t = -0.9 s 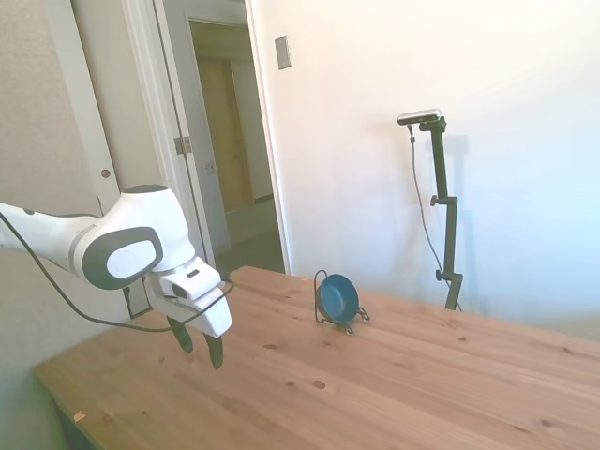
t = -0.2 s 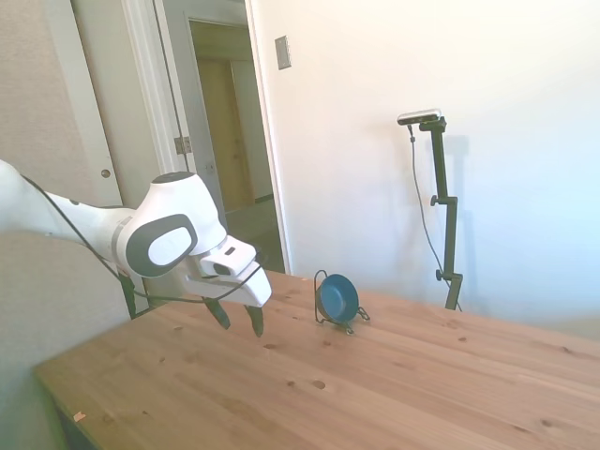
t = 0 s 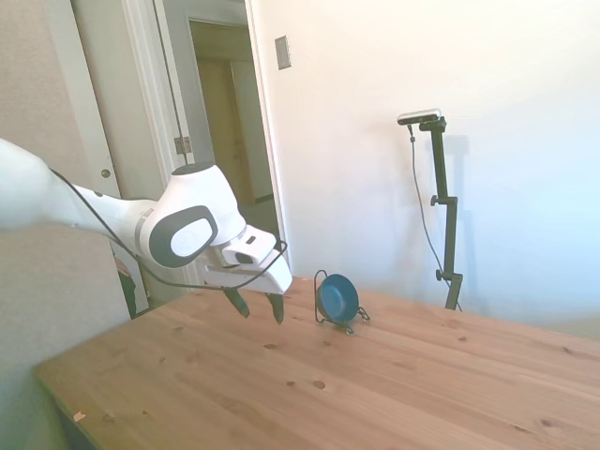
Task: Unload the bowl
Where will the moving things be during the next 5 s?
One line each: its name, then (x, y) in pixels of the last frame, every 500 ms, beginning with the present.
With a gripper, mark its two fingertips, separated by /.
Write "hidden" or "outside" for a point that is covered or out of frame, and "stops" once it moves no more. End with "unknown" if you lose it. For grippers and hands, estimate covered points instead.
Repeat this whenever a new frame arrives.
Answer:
blue bowl: (337, 299) (337, 299) (337, 299) (337, 299) (337, 299) (337, 299) (338, 299) (339, 297) (332, 293) (296, 314) (267, 348)
gripper: (278, 321)/(247, 315) (320, 290)/(288, 290) (341, 282)/(308, 283) (340, 287)/(308, 288) (338, 292)/(306, 293) (334, 290)/(308, 292) (325, 294)/(314, 294) (320, 294)/(320, 294) (310, 277)/(310, 277) (267, 291)/(267, 291) (235, 337)/(235, 337)

